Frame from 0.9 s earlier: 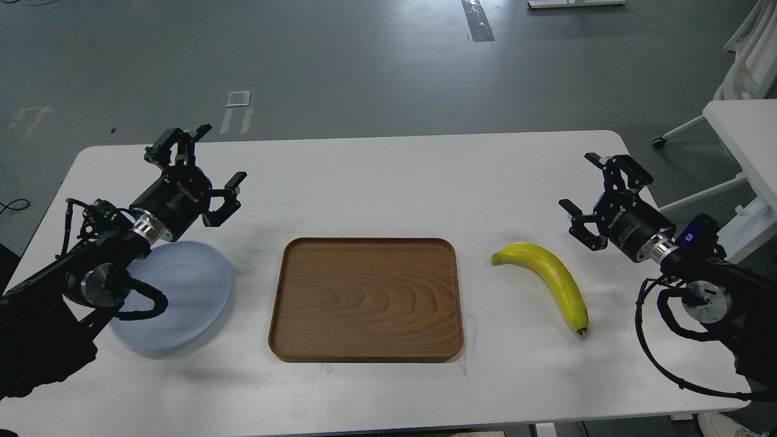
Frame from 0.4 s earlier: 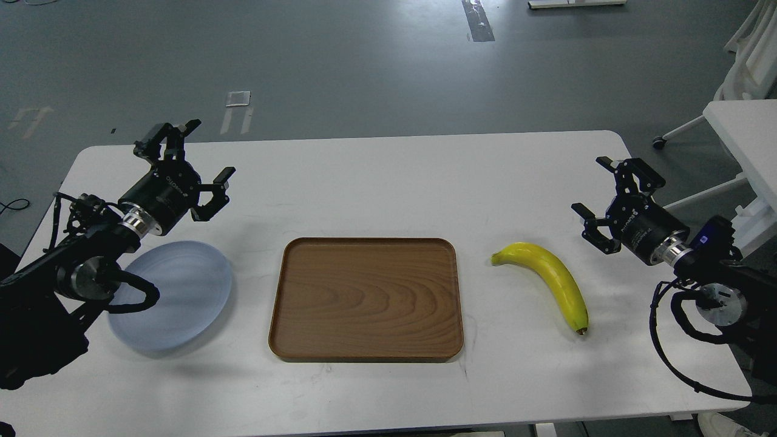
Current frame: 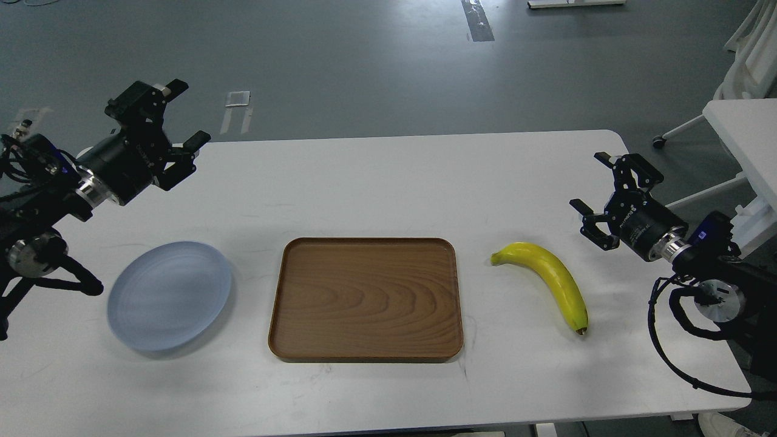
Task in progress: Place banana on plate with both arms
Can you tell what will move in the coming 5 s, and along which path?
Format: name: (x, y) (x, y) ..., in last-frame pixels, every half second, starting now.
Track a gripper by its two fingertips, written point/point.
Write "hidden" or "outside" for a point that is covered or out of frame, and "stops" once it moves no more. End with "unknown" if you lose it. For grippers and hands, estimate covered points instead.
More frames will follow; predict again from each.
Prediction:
light blue plate: (170, 296) (170, 296) (170, 296) (170, 296) (167, 295) (189, 253) (287, 236) (362, 266) (374, 285) (378, 291) (379, 293)
robot's left gripper: (179, 81)/(203, 128) (192, 193)/(157, 192) (144, 266)/(104, 262) (133, 285)/(98, 287) (123, 289)/(123, 289) (128, 268)/(128, 268) (239, 183)/(239, 183) (339, 231)/(339, 231) (343, 248)/(343, 248) (361, 254)/(329, 238) (310, 81)/(305, 124)

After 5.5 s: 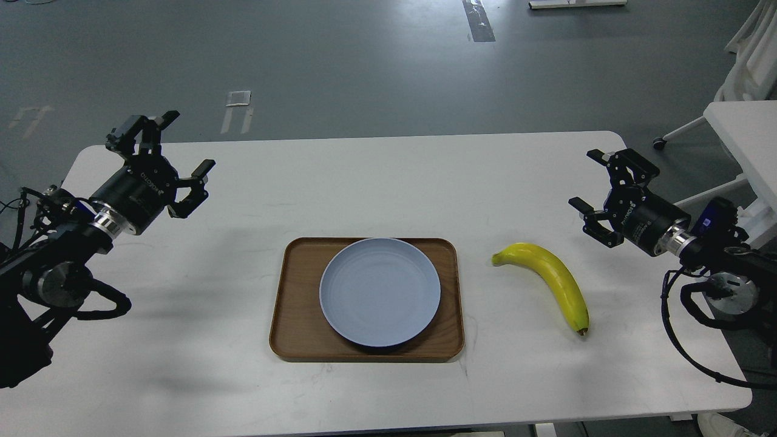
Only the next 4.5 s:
yellow banana: (551, 278) (551, 278) (551, 278) (551, 278) (551, 281) (504, 237) (435, 235) (413, 258) (396, 273) (391, 277)
robot's left gripper: (171, 111)/(207, 155) (176, 114)/(212, 157) (172, 113)/(209, 156) (169, 113)/(206, 156) (167, 113)/(204, 156) (160, 110)/(197, 154) (149, 105)/(188, 149) (142, 103)/(182, 147) stops
robot's right gripper: (594, 150)/(575, 194) (544, 161)/(573, 180) (552, 264)/(589, 249) (538, 273)/(570, 254) (544, 280)/(549, 276) (534, 231)/(538, 229) (408, 247)/(413, 244) (404, 265)/(414, 260) (390, 263)/(418, 253) (360, 217)/(398, 216)

